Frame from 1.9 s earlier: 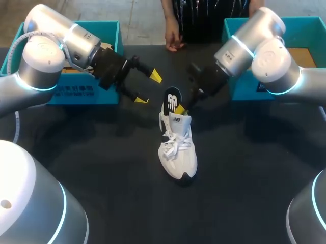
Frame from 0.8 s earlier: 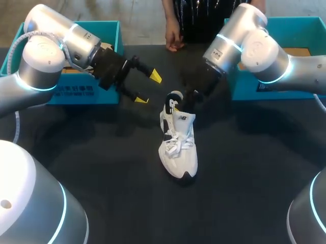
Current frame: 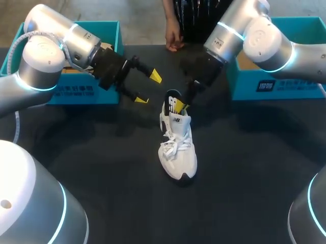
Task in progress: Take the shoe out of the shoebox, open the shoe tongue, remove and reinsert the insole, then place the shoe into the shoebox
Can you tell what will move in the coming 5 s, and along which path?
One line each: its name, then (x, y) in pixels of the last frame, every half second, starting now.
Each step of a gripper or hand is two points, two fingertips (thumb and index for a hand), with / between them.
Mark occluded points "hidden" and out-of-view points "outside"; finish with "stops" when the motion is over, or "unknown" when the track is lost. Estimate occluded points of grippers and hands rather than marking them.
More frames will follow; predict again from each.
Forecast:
hand on the left: (182, 40)/(183, 46) (182, 40)/(183, 46) (182, 40)/(183, 46) (182, 40)/(183, 46) (182, 40)/(183, 46) (182, 40)/(183, 46) (182, 40)/(184, 46) (183, 40)/(184, 46) (183, 39)/(184, 46) (185, 36)/(184, 45) (187, 34)/(186, 42)
robot's left gripper: (160, 82)/(148, 100) (160, 82)/(148, 100) (160, 82)/(148, 100) (160, 82)/(148, 100) (160, 82)/(148, 100) (160, 82)/(148, 100) (160, 82)/(148, 100) (160, 82)/(148, 100) (160, 82)/(148, 100) (159, 81)/(148, 99) (150, 73)/(137, 88)
robot's right gripper: (177, 111)/(179, 112) (177, 119)/(178, 119) (174, 122)/(177, 122) (173, 116)/(179, 116) (174, 109)/(181, 109) (176, 103)/(183, 103) (178, 99)/(184, 100) (180, 99)/(180, 99) (182, 99)/(182, 99) (182, 99)/(182, 99) (180, 101)/(180, 101)

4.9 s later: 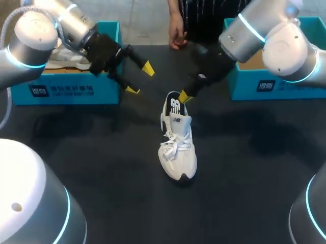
hand on the left: (186, 35)/(186, 43) (187, 33)/(186, 41) (185, 32)/(184, 40) (179, 31)/(176, 39) (178, 27)/(175, 35) (179, 28)/(176, 35) (179, 28)/(176, 35) (178, 29)/(175, 37) (178, 29)/(175, 37) (178, 30)/(174, 38) (177, 33)/(172, 41)
robot's left gripper: (152, 76)/(139, 91) (144, 67)/(130, 82) (140, 61)/(125, 75) (139, 56)/(124, 70) (129, 48)/(115, 62) stops
robot's right gripper: (182, 100)/(182, 100) (177, 103)/(177, 103) (176, 106)/(176, 106) (175, 105)/(175, 105) (177, 107)/(177, 107) (174, 116)/(174, 116) (176, 124)/(176, 124) (176, 129)/(176, 129) (175, 116)/(175, 116) (177, 114)/(177, 114) (178, 123)/(178, 123)

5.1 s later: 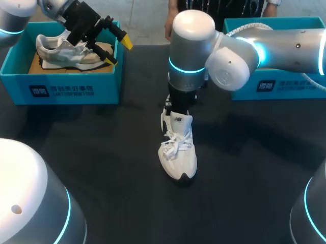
robot's right gripper: (178, 122)/(178, 122) (177, 110)/(177, 110) (177, 108)/(177, 108) (177, 115)/(177, 115) (176, 104)/(176, 104) (175, 106)/(175, 106) (175, 112)/(175, 112) (173, 110)/(173, 110) (177, 110)/(177, 110) (177, 118)/(177, 118) (172, 118)/(172, 118)

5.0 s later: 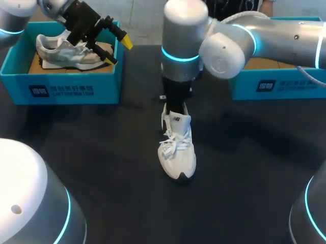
robot's right gripper: (172, 118)/(172, 118) (177, 118)/(177, 118) (176, 122)/(176, 122) (172, 120)/(172, 120) (169, 122)/(179, 121) (162, 122)/(188, 121) (161, 122)/(188, 121) (162, 122)/(189, 121) (165, 126)/(194, 127) (171, 134)/(183, 135) (173, 129)/(185, 130)

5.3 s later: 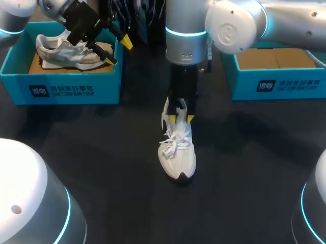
robot's right gripper: (176, 123)/(186, 123) (174, 121)/(184, 120) (172, 123)/(182, 123) (174, 123)/(182, 123) (173, 116)/(182, 115) (170, 106)/(180, 101) (169, 101)/(178, 95) (175, 99)/(184, 92) (180, 103)/(194, 90) (181, 104)/(198, 90) (186, 103)/(198, 84)

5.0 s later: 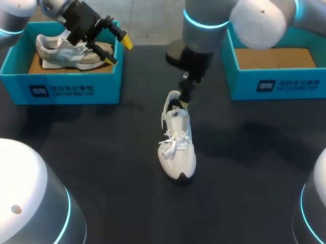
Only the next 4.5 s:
white sneaker: (177, 139) (177, 139) (177, 139) (177, 139) (177, 138) (174, 133) (174, 119) (177, 97) (180, 82) (180, 80)
robot's right gripper: (186, 103)/(198, 84) (177, 99)/(183, 79) (176, 101)/(178, 81) (177, 105)/(178, 87) (176, 106)/(177, 96) (175, 102)/(176, 98) (173, 86)/(174, 83) (177, 64)/(178, 61) (178, 46)/(178, 42) (178, 46)/(178, 42)

